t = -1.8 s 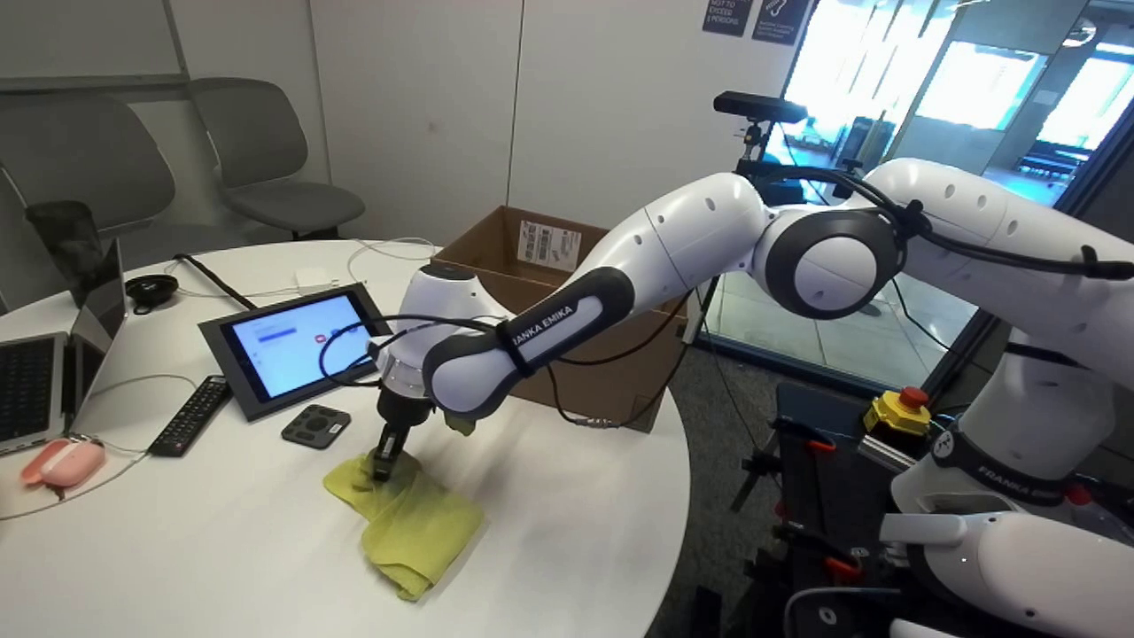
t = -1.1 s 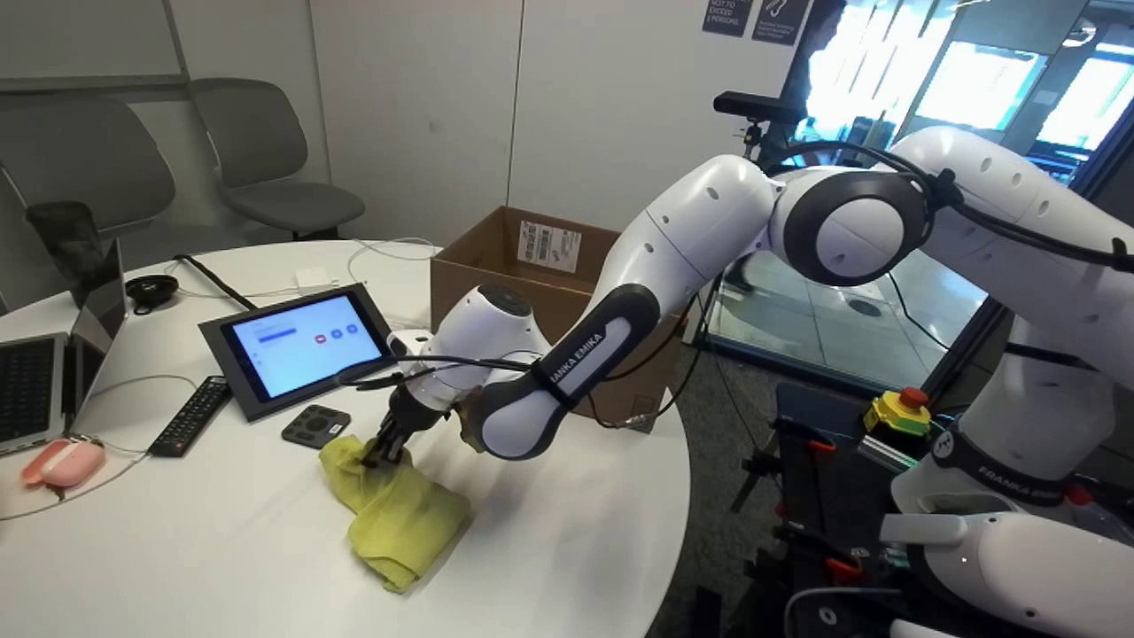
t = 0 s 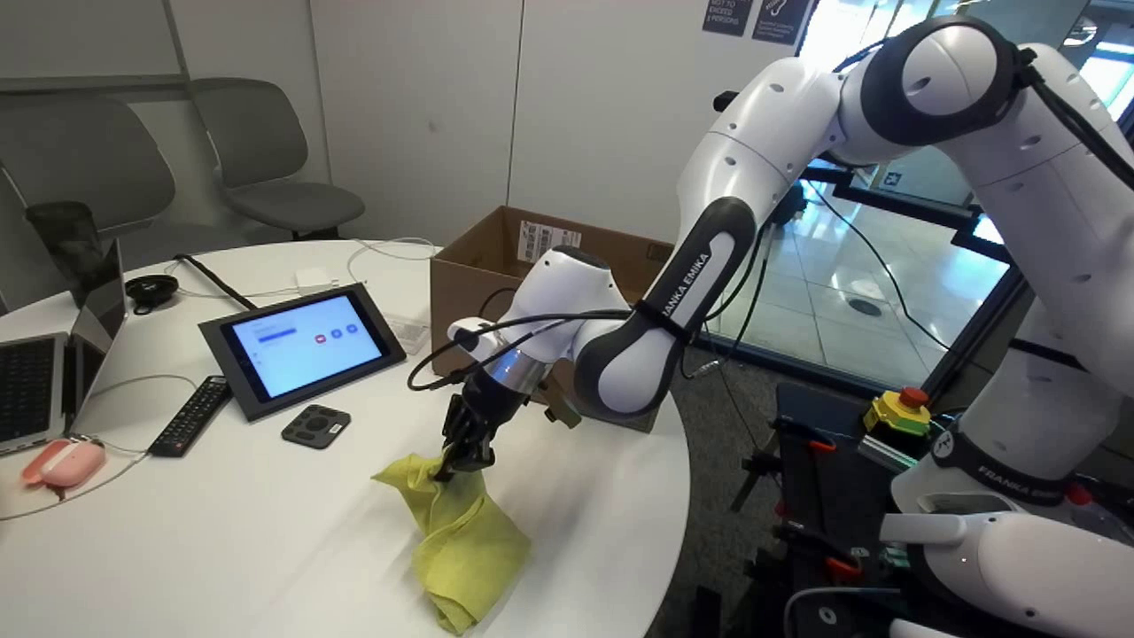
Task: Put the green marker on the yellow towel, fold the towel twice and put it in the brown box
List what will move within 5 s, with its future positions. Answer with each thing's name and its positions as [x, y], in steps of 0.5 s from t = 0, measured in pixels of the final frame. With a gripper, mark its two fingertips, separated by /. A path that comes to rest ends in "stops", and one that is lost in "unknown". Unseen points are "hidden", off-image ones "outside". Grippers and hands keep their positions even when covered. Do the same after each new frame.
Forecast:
yellow towel: [459, 537] [464, 519] [474, 538] [506, 566] [541, 594] [545, 593] [504, 547] [462, 493] [438, 467] [421, 452] [415, 454]
gripper: [439, 475]/[440, 478] [448, 456]/[448, 459] [457, 481]/[458, 484] [473, 511]/[475, 516] [521, 571]/[525, 575] [516, 555]/[518, 557] [472, 495]/[473, 497] [436, 439]/[436, 440] [415, 406]/[414, 407] [407, 404]/[406, 405] [397, 398]/[396, 399]

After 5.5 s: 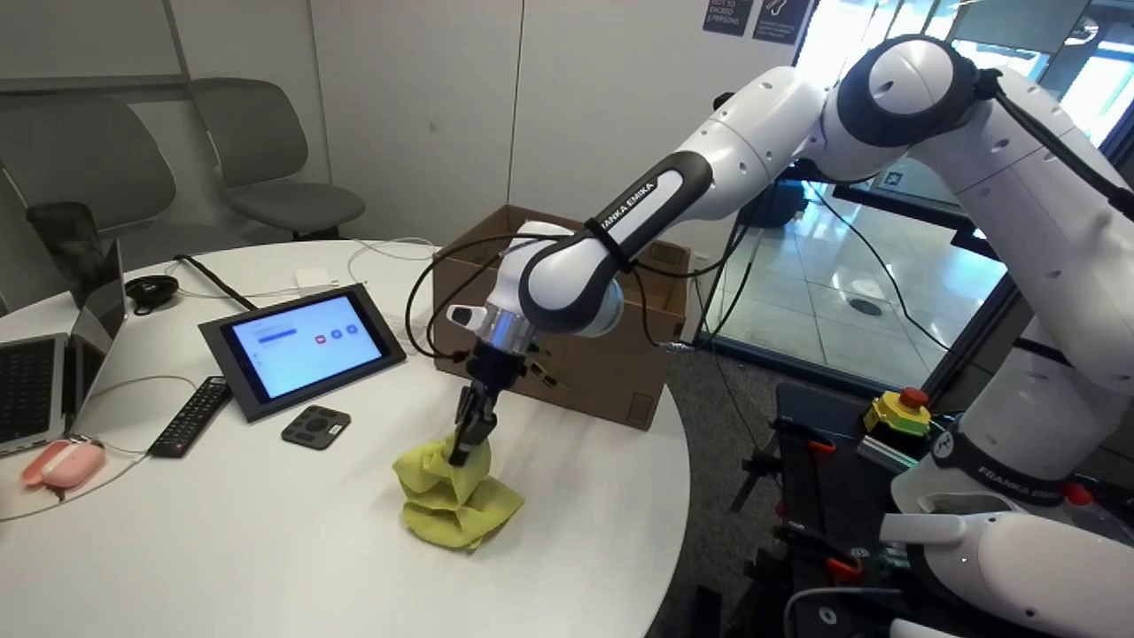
yellow towel: [454, 494] [485, 524] [498, 530] [510, 535] [510, 535] [510, 535] [510, 535] [512, 537] [509, 540] stops
gripper: [455, 459]/[456, 460] [526, 550]/[527, 551] [535, 554]/[542, 559] [529, 518]/[557, 538] [514, 479]/[544, 509] [490, 484]/[494, 527] [500, 489]/[490, 539] [510, 509]/[497, 562] [504, 516]/[488, 569] [495, 529]/[482, 570] [490, 542]/[487, 549]

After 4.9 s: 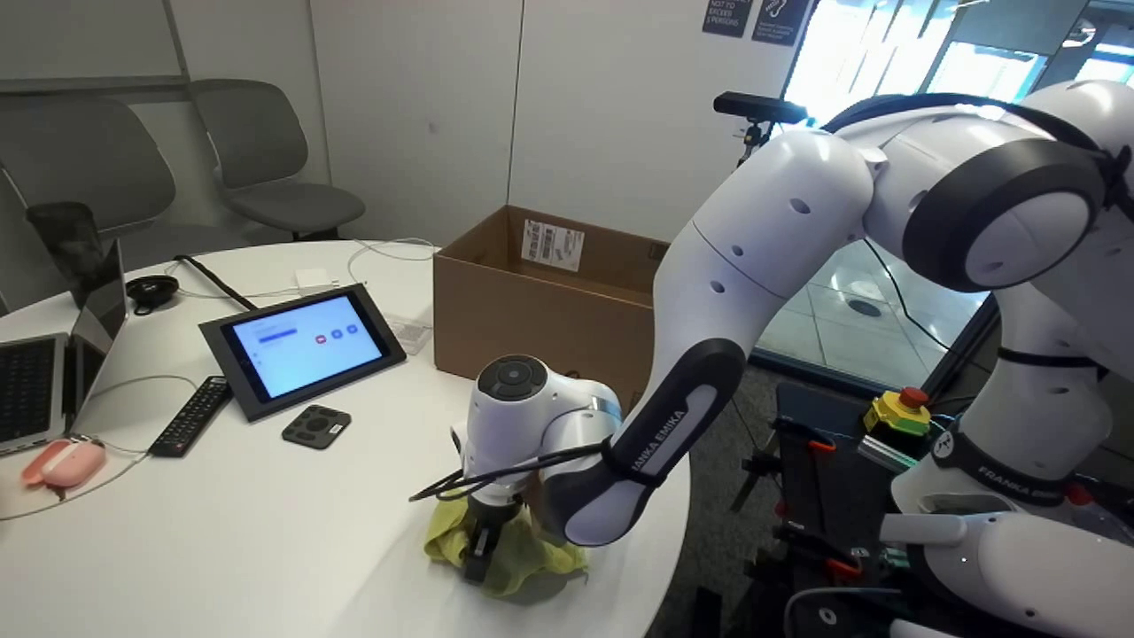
yellow towel: [501, 541] [501, 512] [520, 414] [540, 310] [564, 221] [588, 204] [588, 222] [583, 234] hidden hidden hidden
gripper: [490, 541]/[487, 552] [491, 518]/[490, 521] [502, 429]/[501, 431] [507, 327]/[506, 329] [540, 227]/[538, 228] [576, 217]/[574, 218] [577, 238]/[575, 238] [577, 253]/[575, 254] [585, 254]/[563, 258] [592, 245]/[558, 251] [583, 209]/[547, 214]

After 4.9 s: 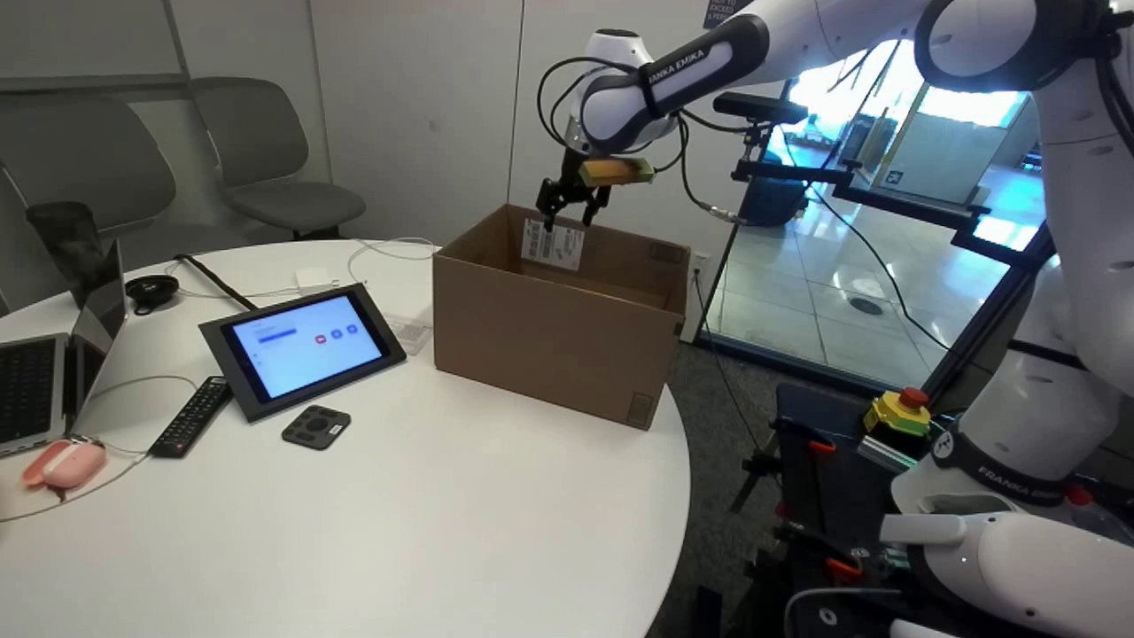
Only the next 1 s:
gripper: [585, 223]/[550, 229] [585, 178]/[550, 181] [627, 156]/[596, 157]

